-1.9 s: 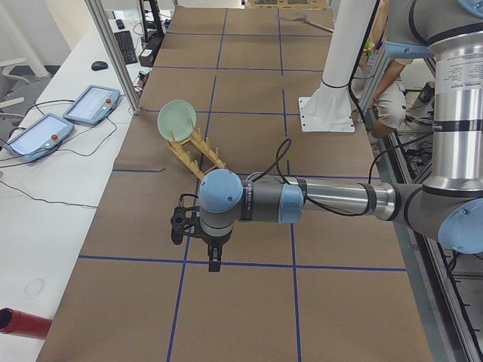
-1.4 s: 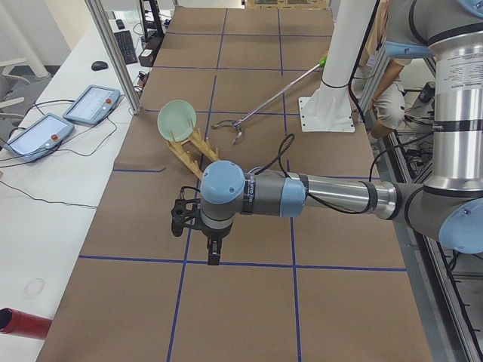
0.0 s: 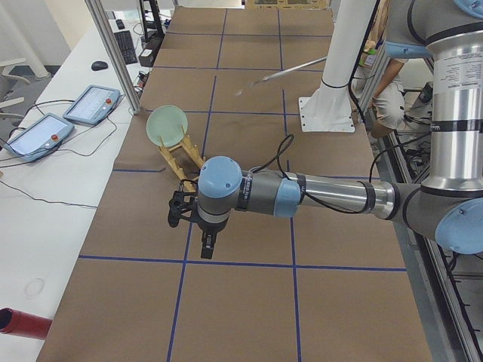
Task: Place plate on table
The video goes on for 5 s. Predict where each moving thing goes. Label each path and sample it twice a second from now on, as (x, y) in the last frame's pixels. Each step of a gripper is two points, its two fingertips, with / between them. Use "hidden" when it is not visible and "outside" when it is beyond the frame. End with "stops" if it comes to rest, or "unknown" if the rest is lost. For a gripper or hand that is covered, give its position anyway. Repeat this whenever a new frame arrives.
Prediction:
pale green plate: (167, 127) (167, 127) (167, 127) (167, 127) (167, 127) (167, 127) (167, 127) (169, 126) (180, 120) (192, 113) (205, 114)
long metal reacher tool: (291, 71) (334, 103) (373, 132) hidden hidden hidden hidden hidden hidden hidden hidden
black robot gripper: (206, 258)/(207, 255) (196, 227)/(197, 224) (186, 195)/(187, 192) (184, 161)/(183, 158) (182, 133)/(180, 129) (181, 127)/(178, 124) (179, 123)/(177, 119) (180, 118)/(178, 116) (190, 108)/(188, 106) (200, 99)/(198, 97) (210, 97)/(209, 95)

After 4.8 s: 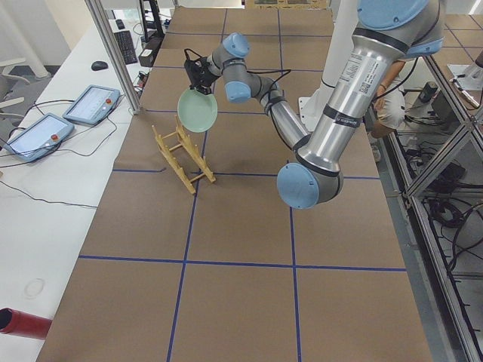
pale green plate: (198, 110) (213, 118) (228, 125) (240, 131) (243, 134) (247, 137) stops
black robot gripper: (205, 94)/(204, 91) (215, 102)/(214, 100) (225, 110)/(225, 108) (228, 118)/(228, 115) (211, 124)/(211, 121) (194, 129)/(194, 126) (182, 147)/(182, 143) (183, 194)/(184, 191) (184, 242)/(185, 238) (188, 267)/(189, 262) (192, 270)/(193, 266)

